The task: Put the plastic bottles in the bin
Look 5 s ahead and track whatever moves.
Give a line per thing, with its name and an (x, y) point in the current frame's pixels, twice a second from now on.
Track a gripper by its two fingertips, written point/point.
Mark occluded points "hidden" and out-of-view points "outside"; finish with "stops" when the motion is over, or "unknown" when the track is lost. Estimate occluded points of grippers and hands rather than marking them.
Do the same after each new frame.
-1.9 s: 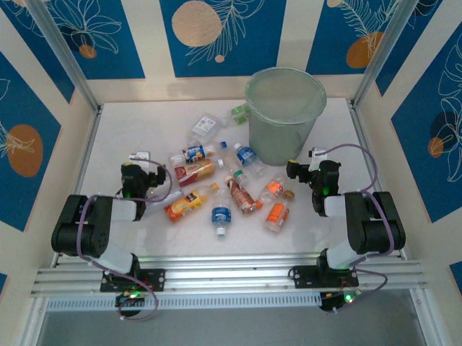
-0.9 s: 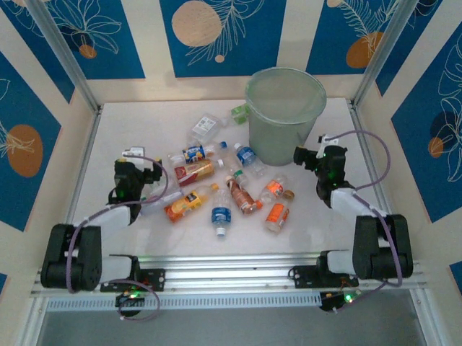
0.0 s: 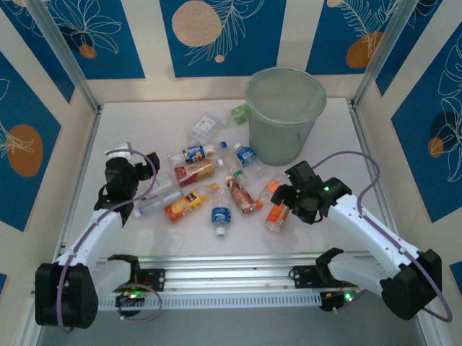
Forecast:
orange-label bottle with gold cap: (279, 212) (279, 213) (283, 206) (288, 194) (292, 169) (279, 92) (275, 80) (274, 94) (276, 114) (283, 131) (286, 134)
robot's right gripper: (278, 200)/(300, 212) (273, 206)/(293, 218) (277, 215)/(294, 225) (285, 214)/(298, 222) (287, 169)/(303, 175) (268, 96)/(286, 97) (269, 75)/(284, 74) (267, 103)/(281, 101) (264, 115)/(281, 112) (263, 104)/(281, 101) (267, 92)/(292, 90)

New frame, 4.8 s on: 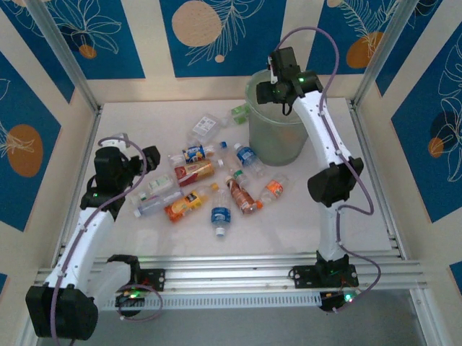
clear bottle with orange cap and label: (272, 190) (272, 190) (272, 190) (272, 190) (272, 190) (273, 190) (276, 188) (285, 172) (287, 117) (284, 76) (277, 87)
robot's right gripper: (263, 95)/(284, 92) (277, 118)/(306, 119) (278, 172)/(304, 182) (267, 181)/(290, 192) (263, 188)/(285, 198) (266, 190)/(282, 197) (271, 189)/(284, 194) (281, 171)/(296, 175) (282, 113)/(300, 115) (279, 73)/(295, 74) (269, 88)/(283, 87)

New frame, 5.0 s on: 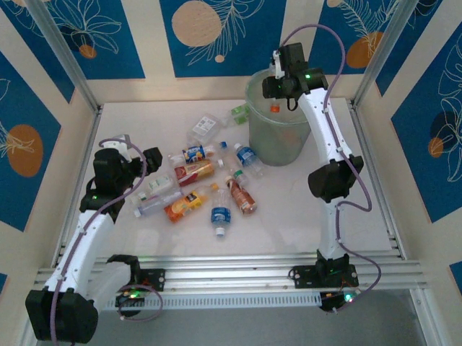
orange-label bottle with gold cap: (286, 134) (286, 134) (286, 134) (286, 135) (286, 136) (287, 140) (288, 146) stops
clear bottle with orange cap and label: (277, 87) (274, 101) (273, 113) (274, 122) (275, 132) (276, 140) (277, 147) (275, 153) stops
translucent green bin: (283, 115) (283, 115) (283, 116) (283, 117) (283, 118) (284, 121) (286, 127) stops
robot's left gripper: (133, 157)/(156, 151) (133, 159)/(157, 152) (133, 159)/(156, 152) (133, 159)/(156, 152) (133, 159)/(156, 152) (133, 159)/(156, 152) (133, 159)/(156, 152) (132, 159)/(156, 152) (132, 159)/(156, 152) (134, 161)/(158, 154) (148, 168)/(172, 164)
robot's right gripper: (269, 89)/(282, 87) (264, 109)/(276, 106) (264, 121)/(276, 117) (264, 133)/(276, 129) (266, 142)/(278, 138) (268, 147)/(281, 143) (267, 155)/(281, 152) (264, 153)/(281, 149) (270, 142)/(288, 137) (279, 117)/(304, 114) (266, 138)/(297, 137)

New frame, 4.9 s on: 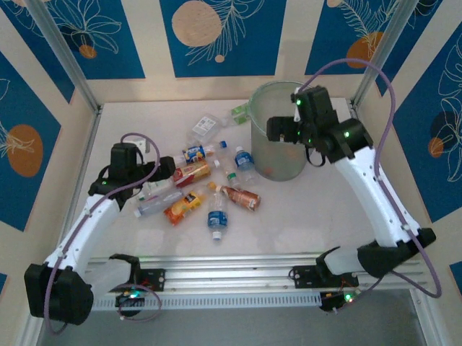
large blue-label water bottle: (217, 215) (217, 215) (217, 215) (218, 215) (221, 215) (220, 215) (226, 187) (252, 128) (280, 94) (284, 104) (281, 119)
robot's right gripper: (274, 127)/(306, 125) (233, 186)/(263, 184) (214, 207)/(241, 205) (210, 215)/(232, 213) (212, 216)/(232, 214) (213, 216)/(228, 214) (215, 192)/(231, 188) (245, 124)/(262, 121) (274, 91)/(291, 91) (275, 105)/(290, 104) (271, 124)/(285, 121)

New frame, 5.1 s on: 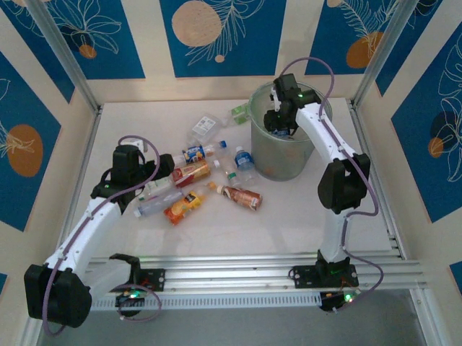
large blue-label water bottle: (280, 123) (281, 131) (281, 140) (282, 148) (281, 150) (281, 152) stops
robot's left gripper: (145, 166)/(169, 160) (145, 166)/(169, 160) (145, 166)/(169, 160) (144, 167)/(169, 160) (143, 167)/(168, 160) (143, 167)/(167, 160) (142, 167)/(166, 160) (142, 167)/(166, 160) (142, 166)/(166, 161) (149, 174)/(174, 171) (147, 177)/(173, 174)
robot's right gripper: (271, 126)/(284, 124) (271, 138)/(284, 136) (270, 145)/(283, 143) (269, 147)/(287, 144) (271, 143)/(288, 140) (272, 135)/(282, 134) (272, 139)/(280, 138) (271, 141)/(281, 139) (268, 121)/(286, 117) (267, 116)/(300, 109) (234, 162)/(262, 143)

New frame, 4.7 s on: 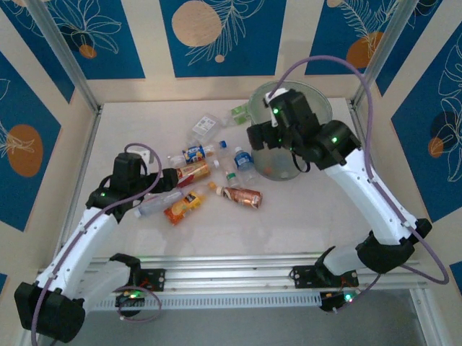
brown coffee bottle: (241, 197) (241, 197) (241, 197) (241, 198) (240, 199) (239, 202) (236, 194) (252, 139) (277, 85) (280, 107) (281, 119)
robot's right gripper: (256, 131)/(288, 120) (230, 187)/(252, 168) (237, 203)/(257, 185) (237, 203)/(254, 189) (238, 209)/(254, 196) (238, 214)/(250, 203) (238, 208)/(248, 200) (244, 148)/(258, 140) (270, 100)/(284, 97) (273, 117)/(286, 116) (273, 132)/(285, 131)

